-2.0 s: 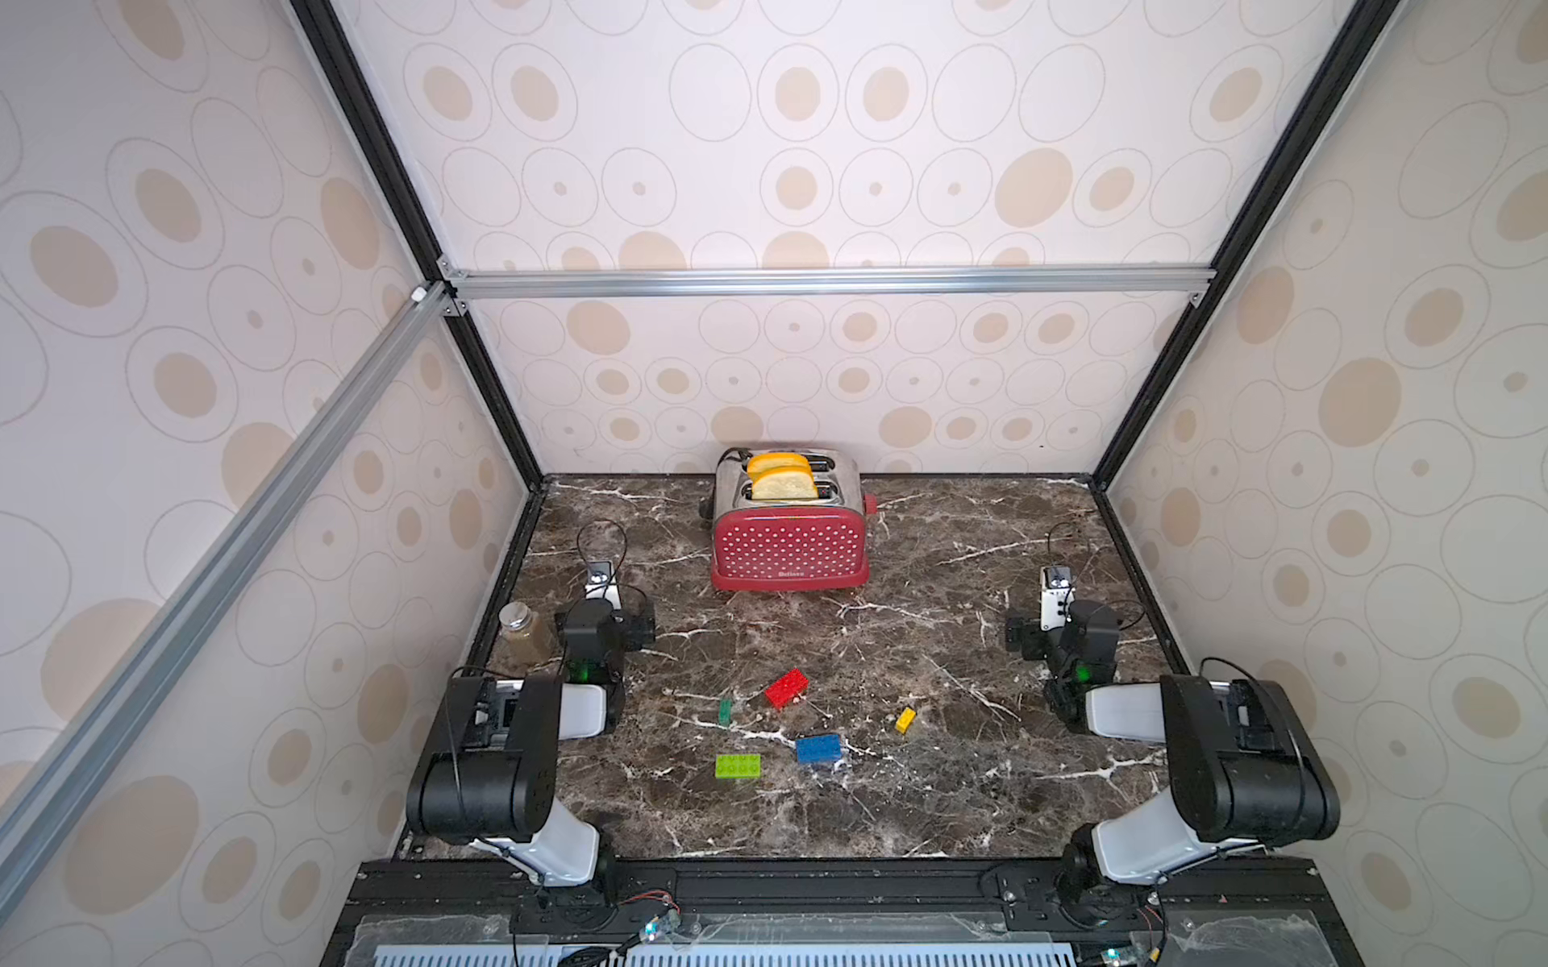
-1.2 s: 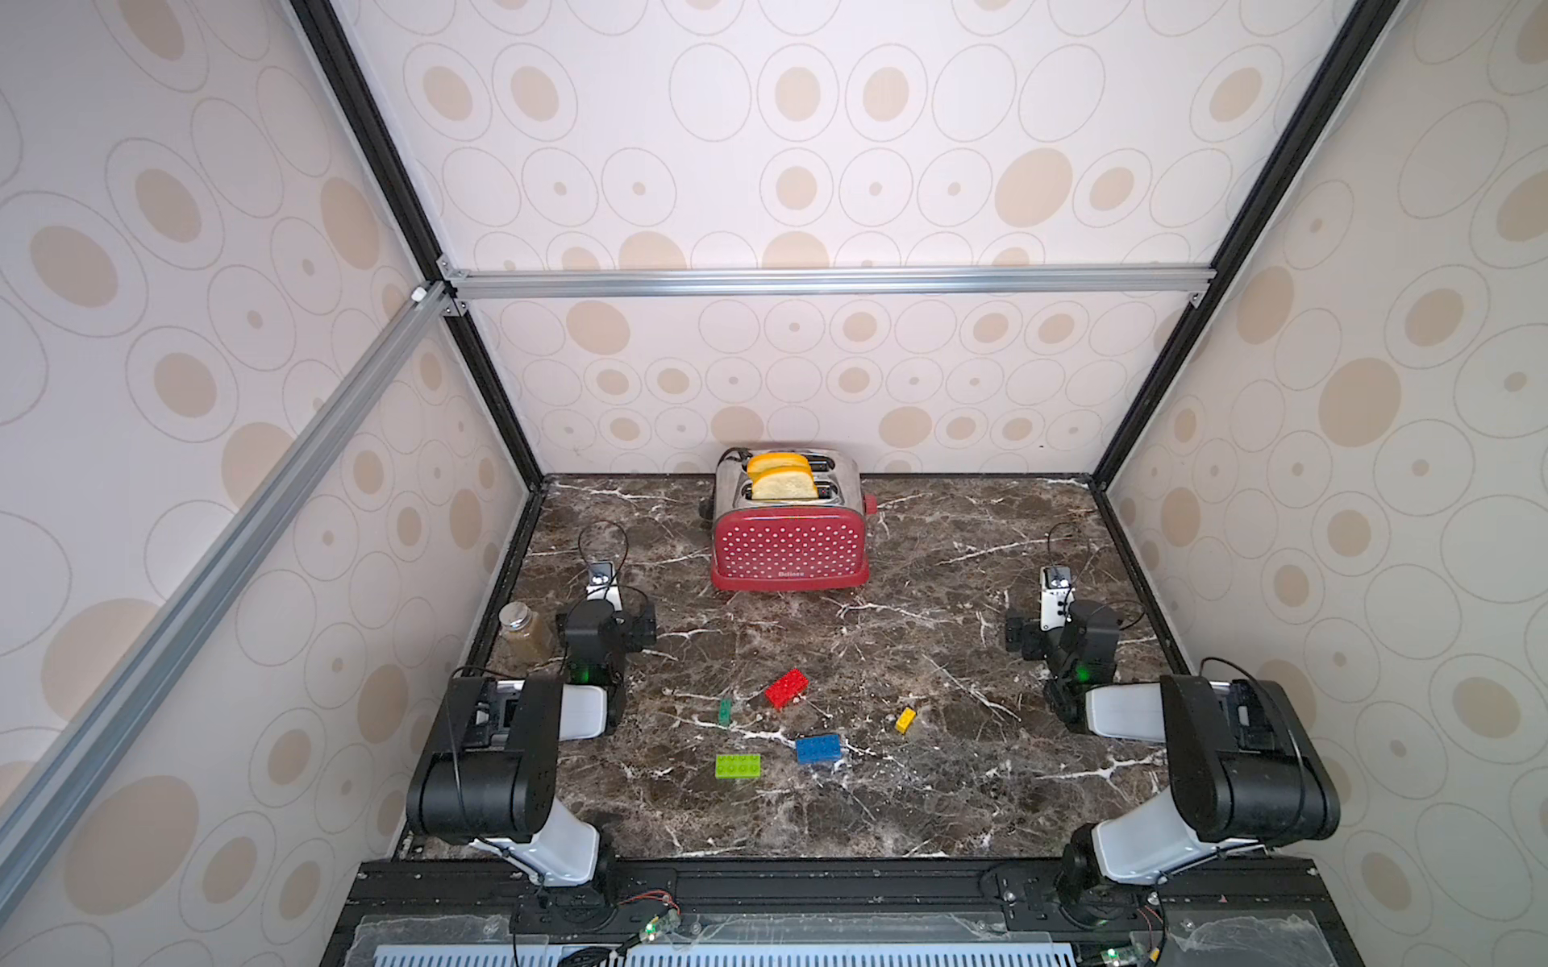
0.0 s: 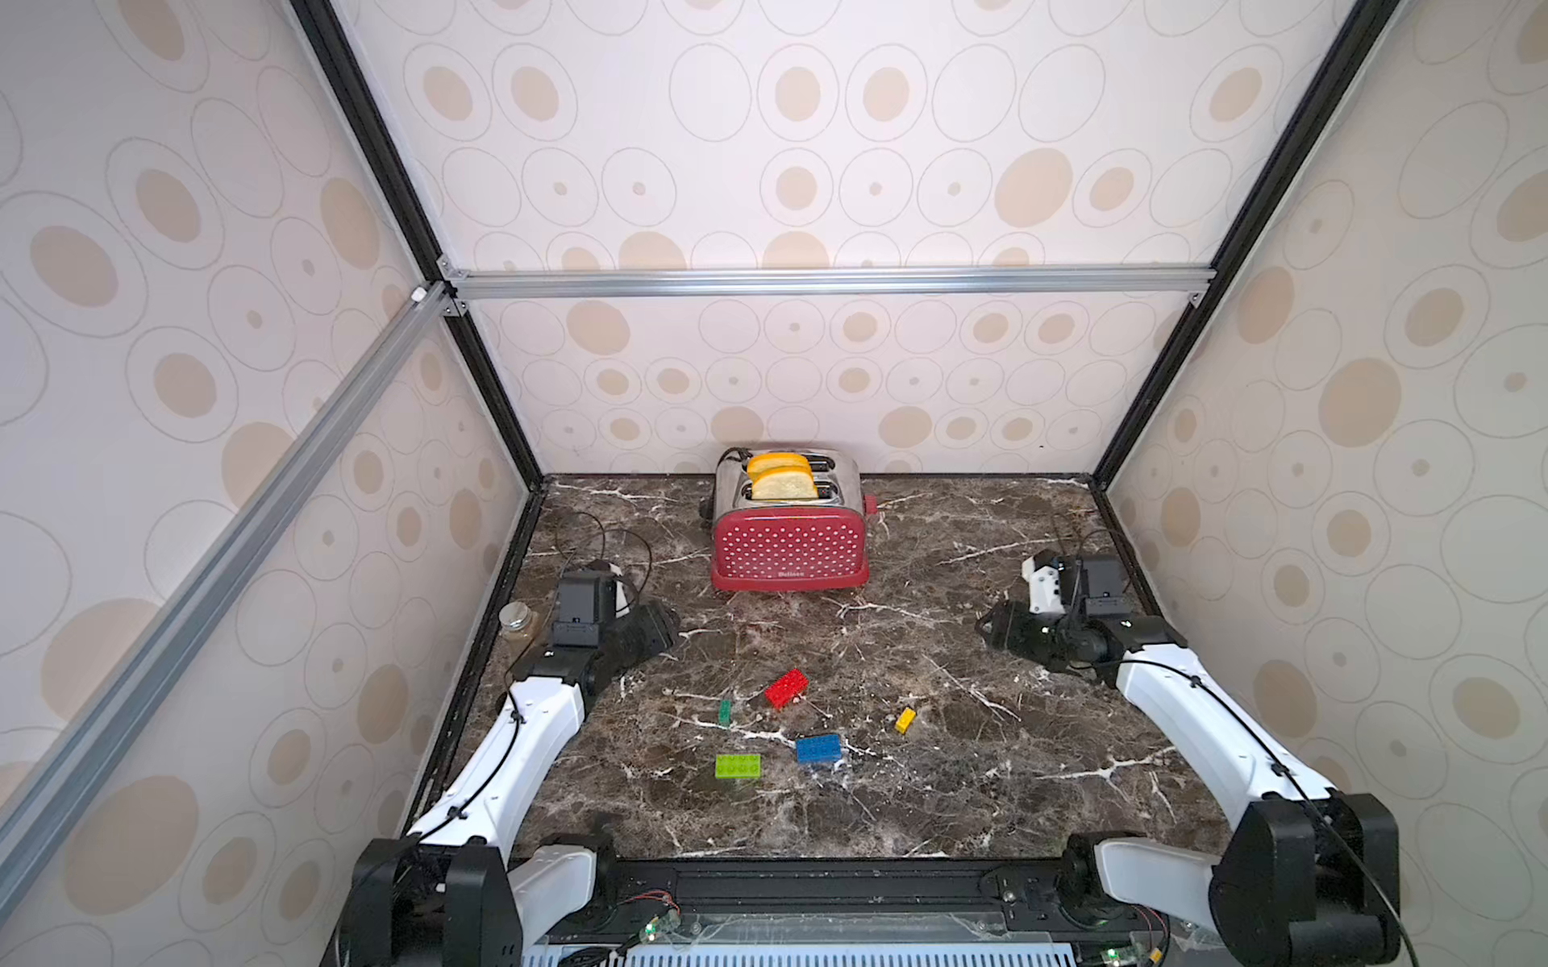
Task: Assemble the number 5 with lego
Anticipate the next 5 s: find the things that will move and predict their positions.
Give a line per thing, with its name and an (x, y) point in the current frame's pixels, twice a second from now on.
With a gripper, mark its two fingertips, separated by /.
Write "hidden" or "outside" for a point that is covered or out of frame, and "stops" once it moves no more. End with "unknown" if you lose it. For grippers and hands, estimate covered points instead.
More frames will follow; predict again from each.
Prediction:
left gripper: (675, 621)/(670, 643) (718, 679)/(713, 703) (738, 707)/(730, 730) (759, 730)/(744, 748) (763, 741)/(743, 754) (761, 740)/(740, 753) (750, 734)/(733, 750) (737, 717)/(723, 733) stops
right gripper: (984, 638)/(982, 619) (929, 701)/(931, 682) (911, 713)/(920, 695) (897, 716)/(913, 703) (898, 724)/(913, 711) (896, 725)/(908, 710) (886, 723)/(898, 709) (851, 725)/(863, 710) (827, 737)/(837, 721) stops

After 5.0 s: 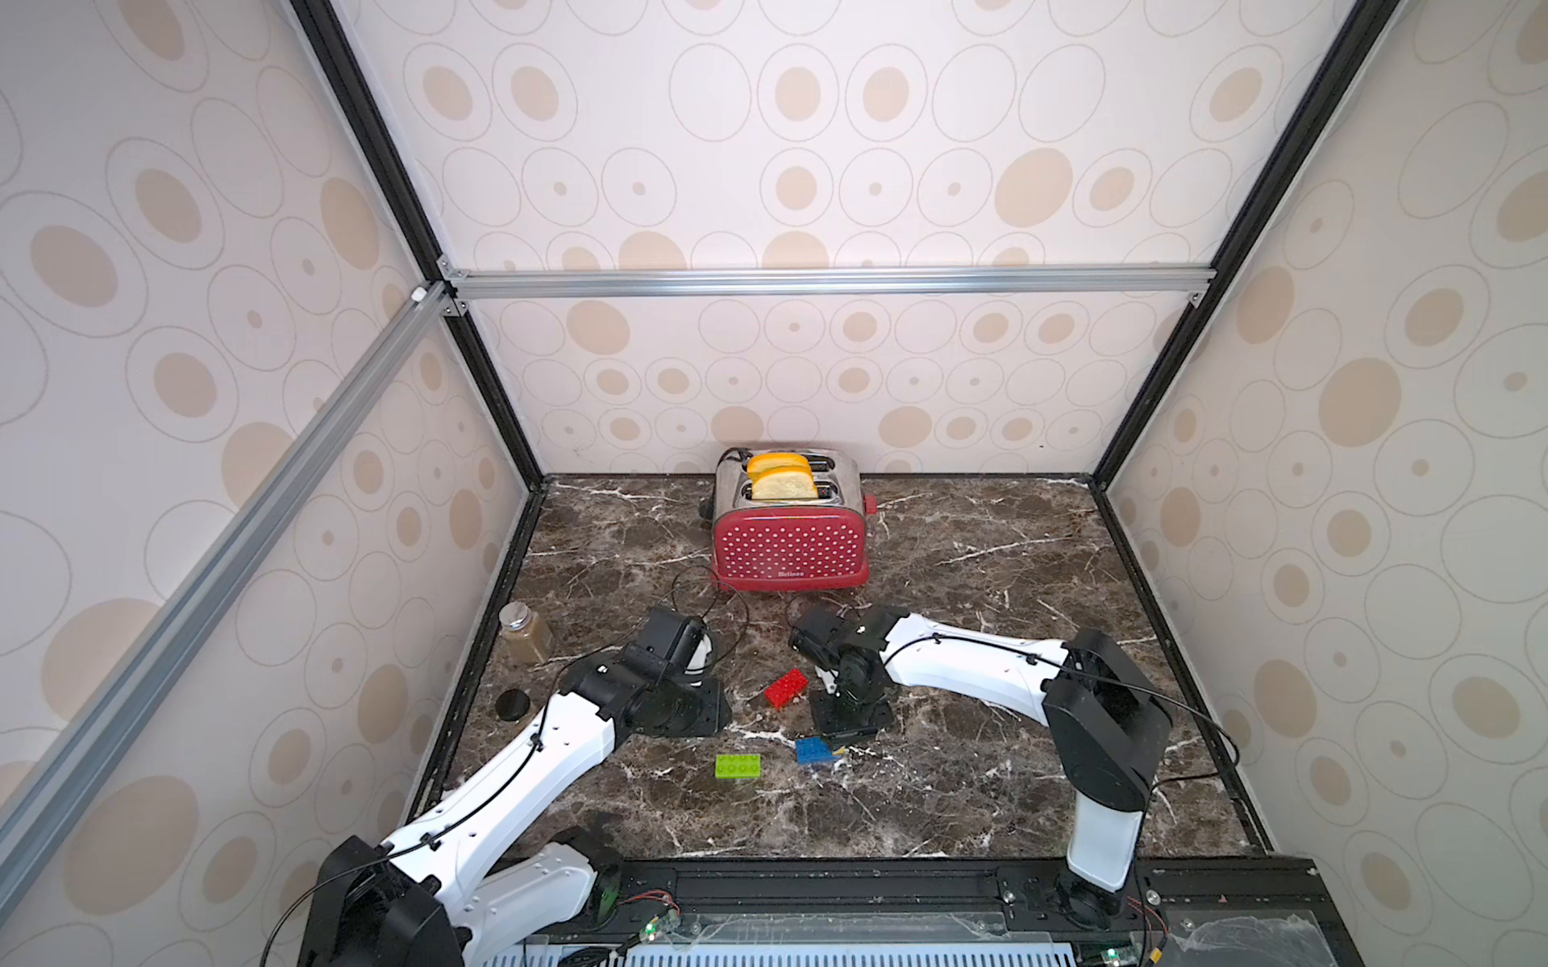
blue lego brick: (817, 747) (817, 747) (820, 747) (848, 720) stops
right gripper: (827, 742)/(835, 728) (830, 747)/(835, 730) (832, 747)/(837, 730) (861, 720)/(864, 703) (863, 719)/(865, 702) (861, 716)/(864, 699) (854, 704)/(863, 690) (861, 715)/(868, 698) (897, 720)/(900, 701) stops

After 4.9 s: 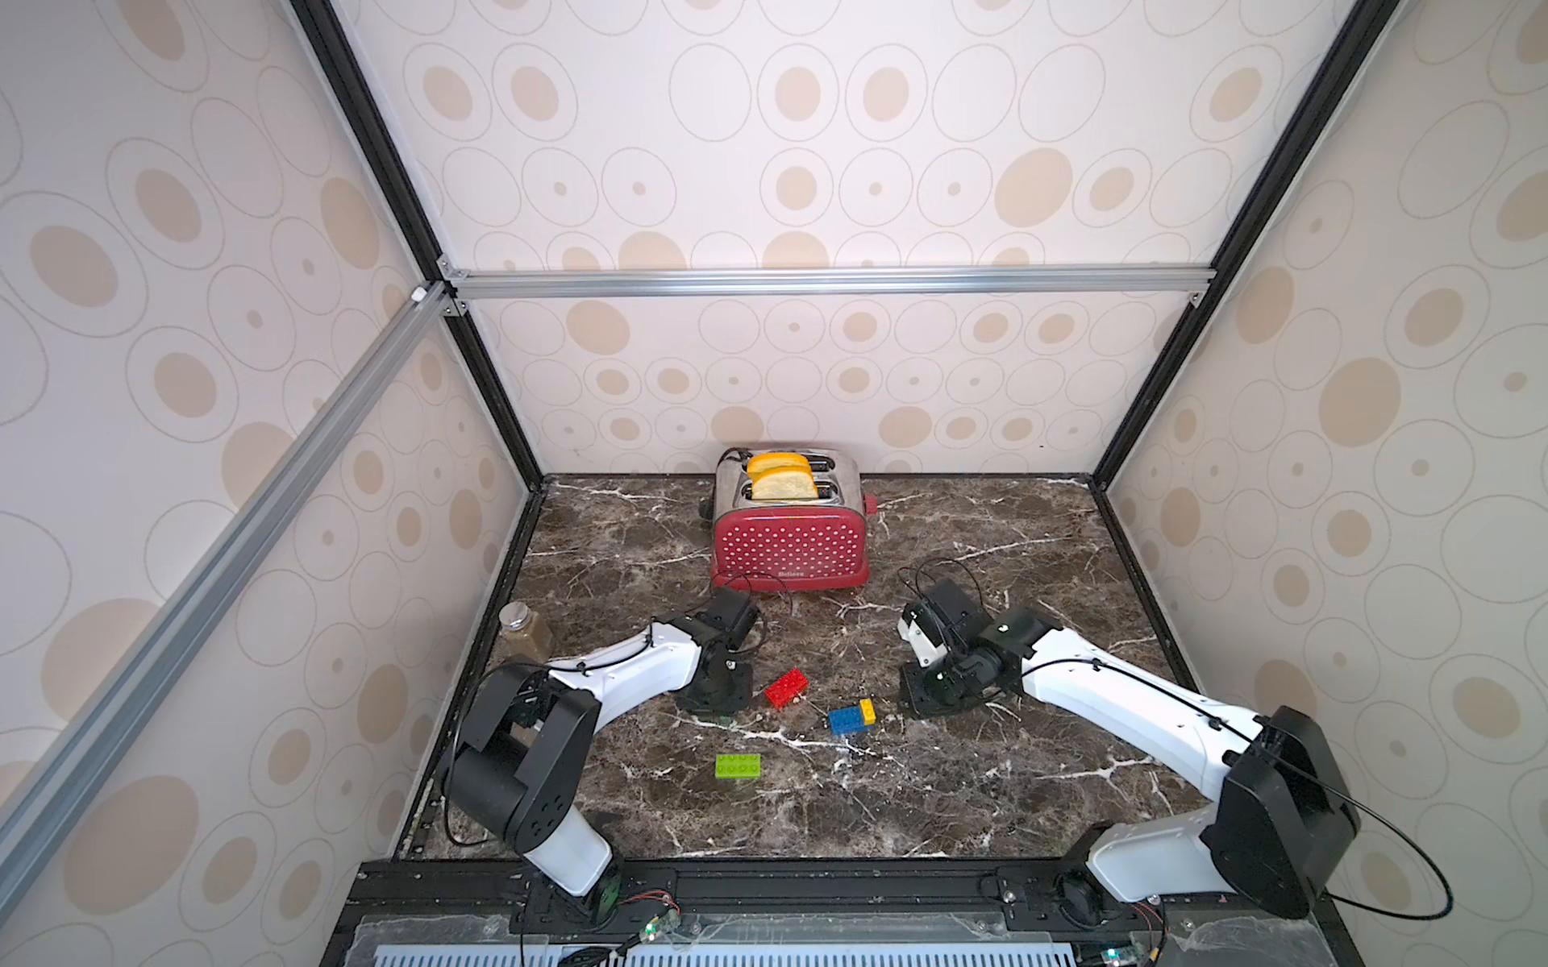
lime green lego brick: (738, 764) (738, 764) (738, 764) (738, 764) (738, 764) (741, 764) (747, 761) (756, 747) stops
left gripper: (731, 701)/(721, 718) (727, 707)/(719, 726) (723, 727)/(716, 745) (723, 744)/(716, 763) (724, 754)/(717, 774) (729, 753)/(720, 772) (735, 749)/(725, 767) (744, 735)/(734, 752) (750, 725)/(740, 742) stops
right gripper: (909, 716)/(909, 696) (903, 714)/(900, 696) (897, 720)/(889, 703) (891, 734)/(884, 715) stops

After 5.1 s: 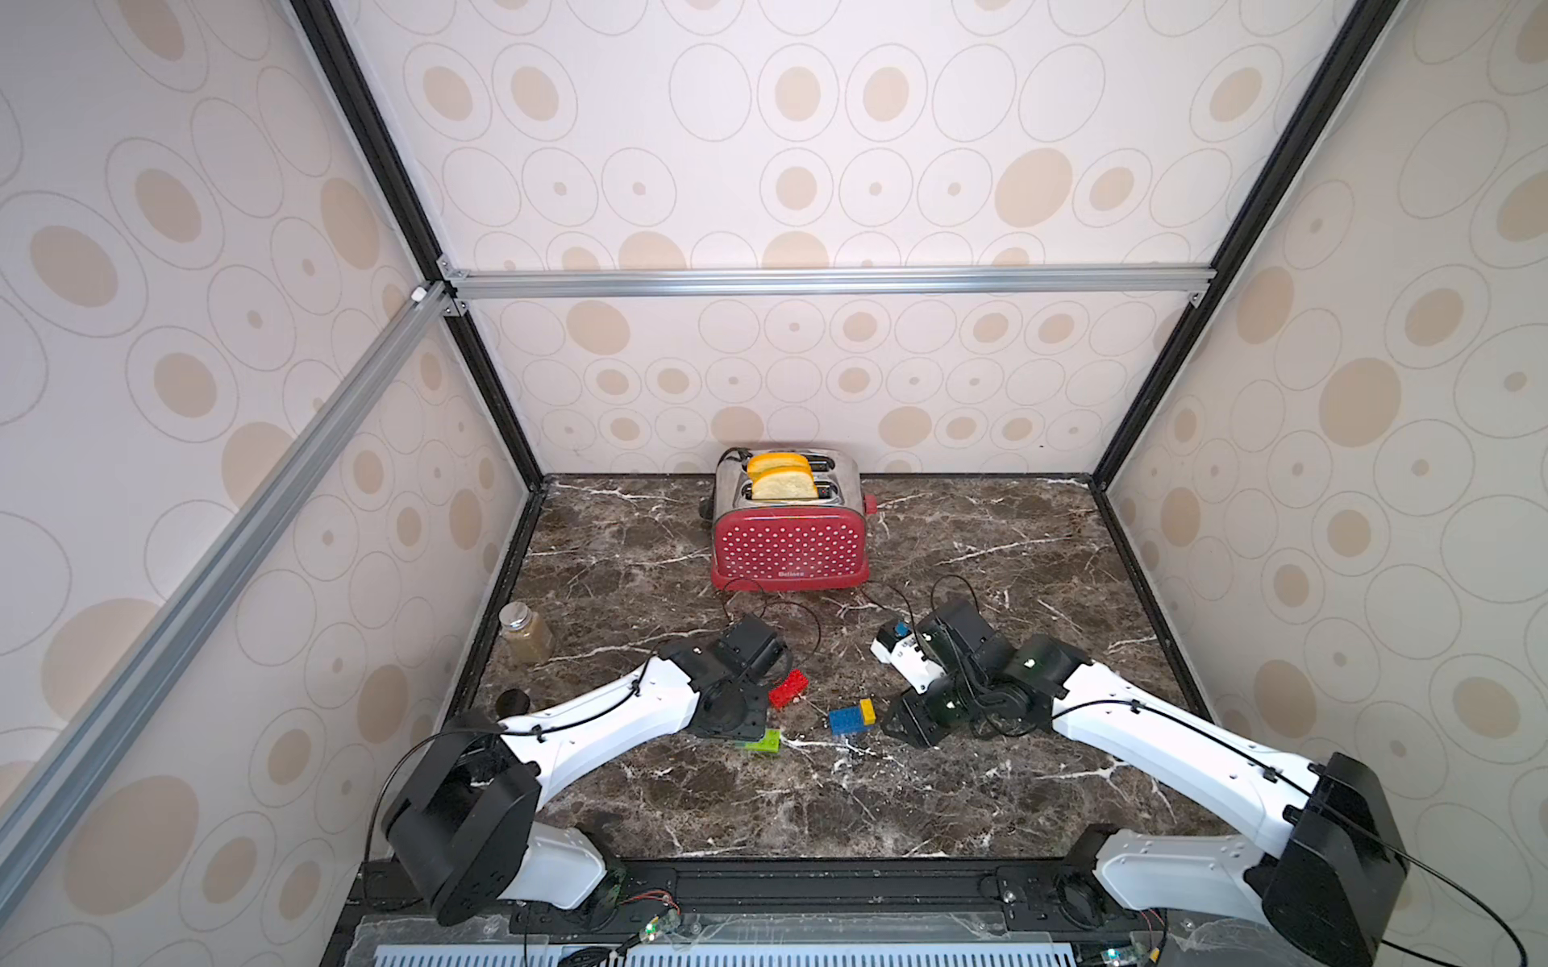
left gripper: (755, 720)/(740, 737) (757, 711)/(745, 728) (779, 694)/(767, 711) (735, 691)/(728, 711) (701, 706)/(694, 728) stops
right gripper: (888, 735)/(880, 716) (885, 728)/(878, 708) (895, 720)/(888, 701) (871, 701)/(861, 684) (837, 703)/(832, 684) (805, 694)/(805, 674) (785, 697)/(788, 675) stops

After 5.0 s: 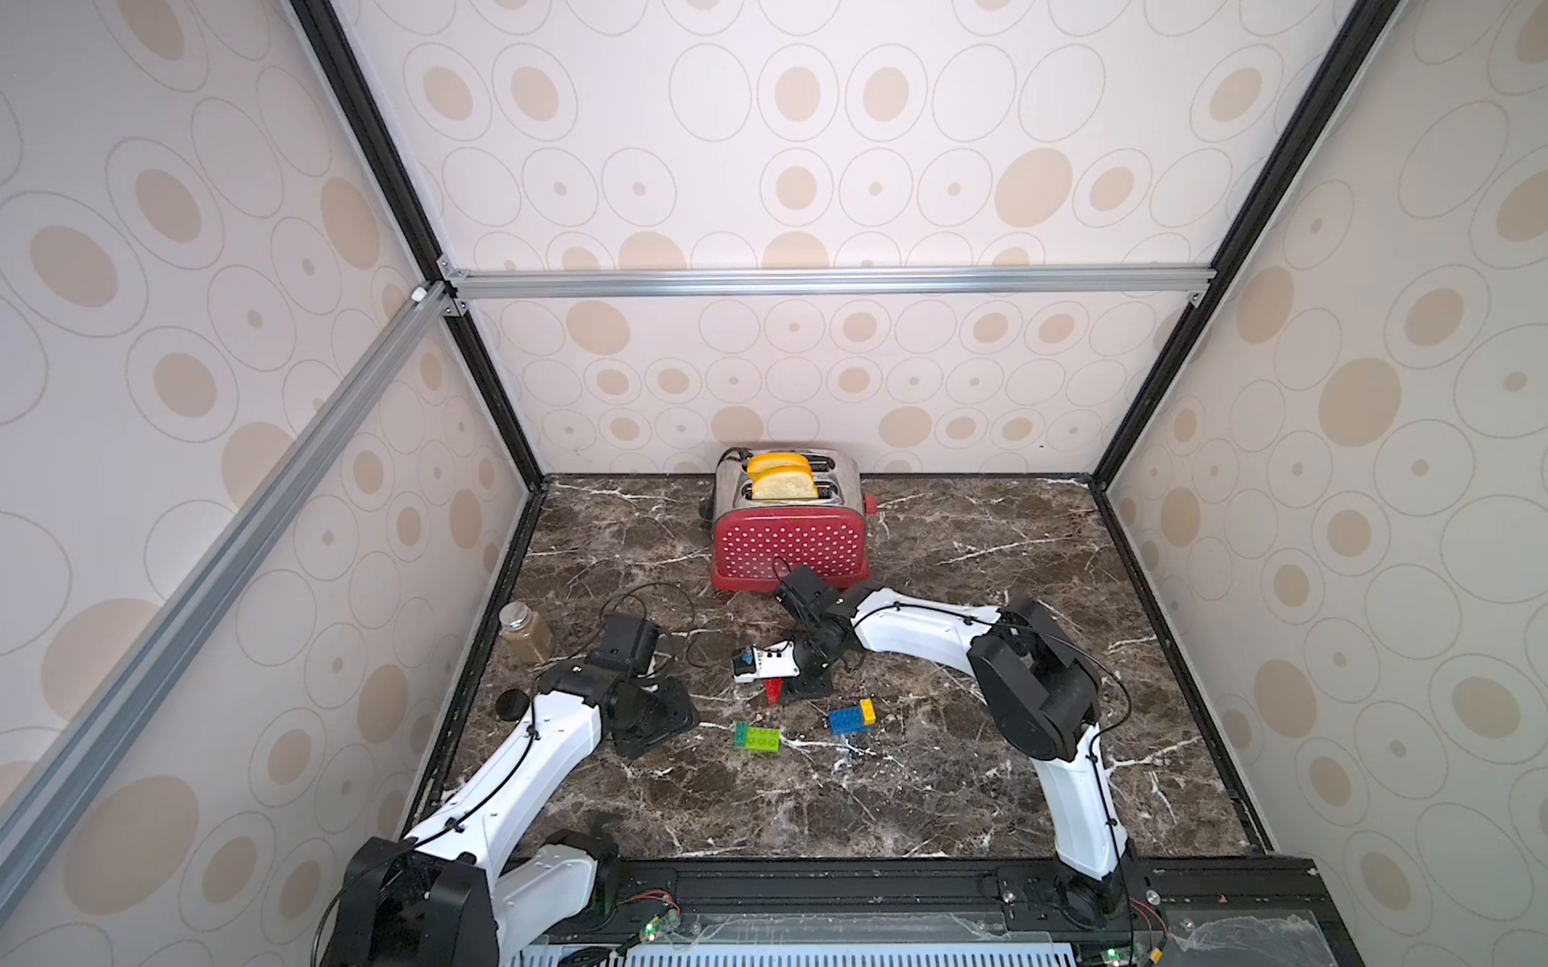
red lego brick: (774, 687) (786, 672) (820, 662) (837, 677) (821, 692) (789, 714) (769, 725) stops
left gripper: (694, 708)/(687, 728) (694, 716)/(685, 735) (718, 723)/(706, 740) (745, 718)/(735, 735) (741, 717)/(731, 734) (701, 713)/(692, 733) stops
right gripper: (781, 699)/(784, 677) (791, 684)/(796, 662) (825, 677)/(830, 655) (842, 691)/(847, 670) (826, 706)/(831, 685) (795, 728)/(799, 707) (776, 737)/(779, 716) stops

